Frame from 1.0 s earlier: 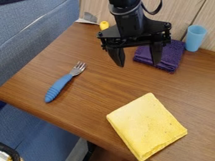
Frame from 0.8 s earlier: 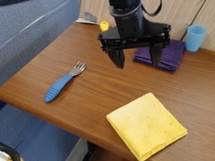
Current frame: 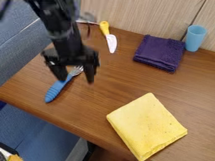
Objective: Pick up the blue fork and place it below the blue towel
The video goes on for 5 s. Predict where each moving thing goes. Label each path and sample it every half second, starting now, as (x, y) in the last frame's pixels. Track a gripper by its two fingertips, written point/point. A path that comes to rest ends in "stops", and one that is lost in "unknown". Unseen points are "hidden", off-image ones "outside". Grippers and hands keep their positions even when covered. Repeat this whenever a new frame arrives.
blue-handled fork: (64, 82) (64, 82) (64, 82) (60, 80) (60, 83) (83, 66) (123, 64) (142, 69) (150, 72) (152, 73) (152, 73)
black robot gripper: (63, 80)/(91, 83) (50, 83)/(76, 88) (41, 87)/(67, 91) (48, 90)/(63, 91) (50, 92)/(65, 93) (85, 79)/(96, 73) (133, 77)/(140, 69) (151, 82)/(157, 73) (158, 85)/(164, 77) (157, 84)/(169, 71) (159, 65)/(175, 53)

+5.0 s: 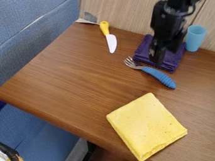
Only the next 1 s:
black robot gripper: (159, 65)/(175, 53) (159, 51)/(179, 39) (159, 51)/(179, 39)

